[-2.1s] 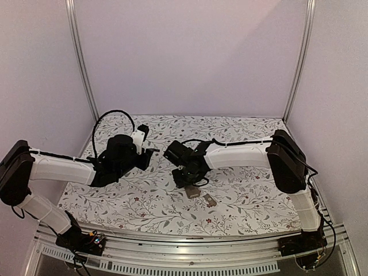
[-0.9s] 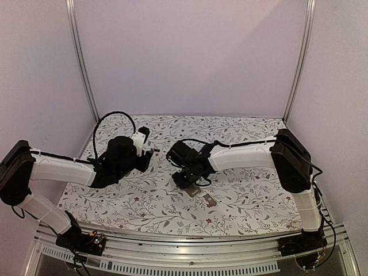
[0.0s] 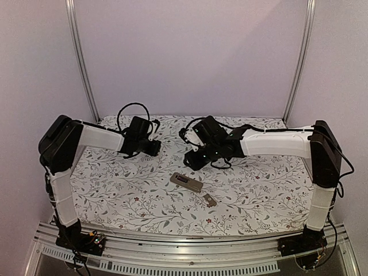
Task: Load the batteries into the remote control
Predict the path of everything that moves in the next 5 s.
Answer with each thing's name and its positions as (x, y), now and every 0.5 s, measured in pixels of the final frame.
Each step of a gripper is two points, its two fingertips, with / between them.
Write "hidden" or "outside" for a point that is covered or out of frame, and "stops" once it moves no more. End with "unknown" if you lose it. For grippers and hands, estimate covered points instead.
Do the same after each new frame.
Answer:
small purple battery: hidden hidden hidden hidden (158, 150) (173, 141) (183, 136) (189, 135) (192, 128) (192, 125) (190, 118)
robot's left gripper: (148, 143)/(160, 148) (155, 139)/(165, 147) (155, 144)/(161, 154) (151, 145)/(155, 153) (153, 150)/(154, 151) (158, 143)/(158, 144) (180, 132)/(180, 133) (185, 136)/(185, 137) (189, 127)/(189, 128) (187, 129)/(187, 130) (186, 124)/(187, 125)
robot's right gripper: (185, 163)/(193, 158) (187, 169)/(194, 163) (186, 171)/(194, 165) (187, 172)/(194, 166) (187, 172)/(194, 167) (194, 157)/(201, 153) (196, 129)/(203, 126) (193, 131)/(196, 129) (195, 131)/(200, 128) (197, 117)/(202, 114) (190, 123)/(194, 119)

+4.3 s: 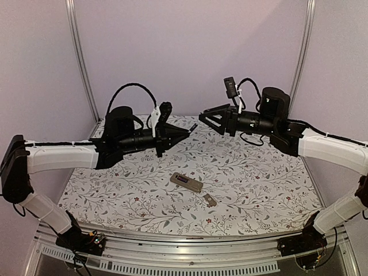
small purple battery: (193, 128) (189, 118) (192, 120) (192, 121) (192, 127) (189, 145) (186, 163) (183, 176) stops
robot's left gripper: (188, 133)/(188, 134) (185, 124)/(186, 125) (188, 126)/(188, 126) (191, 129)/(191, 130) (190, 128)/(191, 128) (191, 128)/(192, 130) (154, 129)/(170, 137) (141, 160)/(158, 161) (144, 161)/(160, 162) (144, 161)/(160, 163) (157, 157)/(166, 161)
robot's right gripper: (199, 117)/(204, 114) (191, 122)/(195, 119) (189, 123)/(192, 119) (190, 121)/(192, 119) (191, 123)/(192, 121) (191, 122)/(192, 122) (186, 143)/(187, 142) (180, 173)/(181, 173) (182, 174)/(183, 173) (183, 177)/(184, 176) (183, 177)/(184, 176)

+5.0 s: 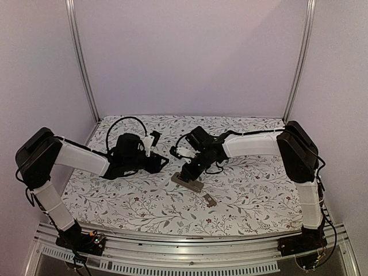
robot's left gripper: (159, 157)/(168, 161) (169, 163)/(174, 166) (169, 163)/(174, 167) (169, 163)/(174, 167) (168, 164)/(173, 168) (174, 167)/(177, 170) (177, 172)/(179, 174) (177, 174)/(179, 176) (177, 175)/(180, 178) (177, 173)/(180, 177) (178, 168)/(180, 170)
robot's right gripper: (183, 177)/(184, 176) (181, 178)/(184, 175) (181, 177)/(183, 175) (183, 179)/(184, 177) (183, 178)/(184, 177) (183, 179)/(184, 178) (184, 180)/(186, 178) (187, 178)/(193, 171) (189, 186)/(195, 175) (189, 192)/(194, 180) (189, 191)/(193, 180)

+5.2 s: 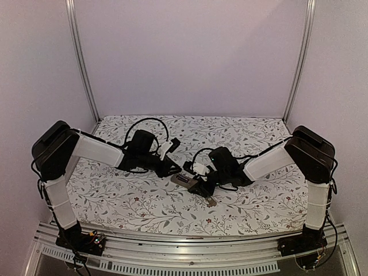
robot's left gripper: (179, 168)/(181, 171) (179, 174)/(180, 175) (181, 174)/(181, 175) (182, 175)/(183, 176) (181, 177)/(182, 178) (182, 178)/(183, 179) (181, 179)/(182, 180) (181, 181)/(182, 182) (176, 164)/(181, 171) (160, 151)/(171, 162) (150, 155)/(166, 162)
robot's right gripper: (189, 191)/(193, 180) (189, 191)/(193, 181) (189, 191)/(193, 181) (189, 190)/(193, 181) (189, 190)/(194, 181) (188, 186)/(192, 176) (189, 168)/(192, 163) (189, 178)/(193, 174) (189, 169)/(194, 164) (199, 185)/(208, 179) (187, 178)/(199, 167)

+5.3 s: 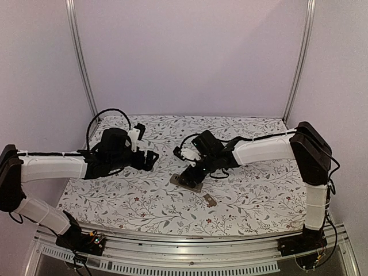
grey remote control: (186, 183) (185, 189) (183, 197) (179, 210) stops
small purple battery: (182, 181) (179, 188) (177, 196) (174, 210) stops
small purple battery: hidden hidden (178, 194) (175, 208) stops
grey battery cover: (210, 200) (210, 200) (210, 200) (210, 200) (210, 200) (210, 200) (210, 200) (210, 200) (210, 200) (210, 201) (201, 186)
robot's left gripper: (138, 149)/(158, 156) (134, 149)/(154, 156) (134, 149)/(154, 155) (134, 149)/(154, 156) (114, 132)/(135, 136) (112, 116)/(135, 121) (104, 122)/(125, 125) (107, 123)/(127, 125) (105, 123)/(124, 124) (106, 123)/(125, 125) (115, 117)/(132, 124)
robot's right gripper: (180, 182)/(191, 169) (181, 187)/(186, 178) (176, 204)/(178, 195) (174, 219)/(177, 200) (175, 155)/(189, 139) (199, 165)/(207, 151) (216, 190)/(217, 172) (217, 204)/(213, 192) (215, 208)/(213, 204) (213, 206)/(213, 205) (202, 192)/(202, 192)

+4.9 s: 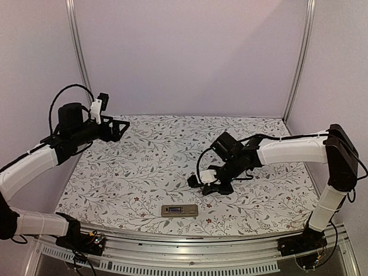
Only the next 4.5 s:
grey battery cover: (203, 189) (186, 163) (183, 157) (184, 166) (185, 171) (185, 172) (186, 172) (186, 158) (172, 136) (168, 134)
robot's left gripper: (113, 119)/(130, 124) (150, 126)/(162, 157) (167, 143)/(171, 170) (177, 156)/(177, 168) (181, 166)/(180, 176) (181, 175)/(181, 175) (182, 173)/(182, 173) (182, 163)/(182, 163) (171, 139)/(171, 139) (169, 137)/(169, 138)
robot's right gripper: (204, 194)/(204, 194) (187, 169)/(187, 168) (184, 160)/(184, 160) (185, 174)/(185, 174) (186, 176)/(186, 176) (186, 175)/(186, 175) (188, 180)/(184, 171) (193, 171)/(188, 149) (184, 150)/(184, 135) (176, 148)/(175, 136)

